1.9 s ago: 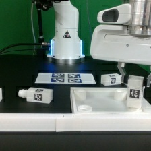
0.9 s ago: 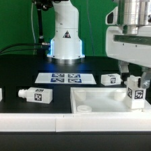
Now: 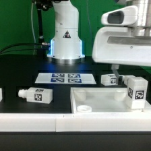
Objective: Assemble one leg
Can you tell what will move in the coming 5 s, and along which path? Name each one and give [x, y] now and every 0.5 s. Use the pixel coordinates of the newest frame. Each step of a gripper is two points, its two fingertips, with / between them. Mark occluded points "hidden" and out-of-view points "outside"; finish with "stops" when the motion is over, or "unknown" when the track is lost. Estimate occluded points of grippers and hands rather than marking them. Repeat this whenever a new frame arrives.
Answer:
gripper: [122, 85]/outside [125, 86]/outside [132, 86]/[146, 88] [131, 85]/[140, 88] [131, 84]/[141, 90] [129, 85]/outside [122, 87]/outside [127, 88]/[147, 90] [129, 87]/[141, 89] [131, 87]/[135, 90] [122, 86]/[141, 93]

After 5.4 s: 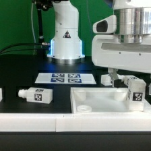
white table leg with markers: [137, 95] [137, 95] [136, 95] [136, 95] [137, 96] [136, 96] [135, 96] [135, 96] [137, 96] [133, 96] [134, 96]
gripper: [120, 88]/[147, 93] [120, 90]/outside [127, 90]/[141, 91] [129, 89]/[138, 92] [136, 88]/[138, 91] [135, 87]/[137, 92] [131, 86]/outside [127, 89]/outside [133, 90]/[145, 93] [131, 90]/[138, 94] [134, 90]/[136, 94]

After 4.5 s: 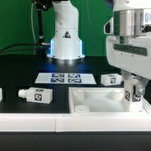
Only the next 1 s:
gripper: [131, 90]/[138, 94] [134, 90]/[136, 94] [135, 90]/[136, 95]

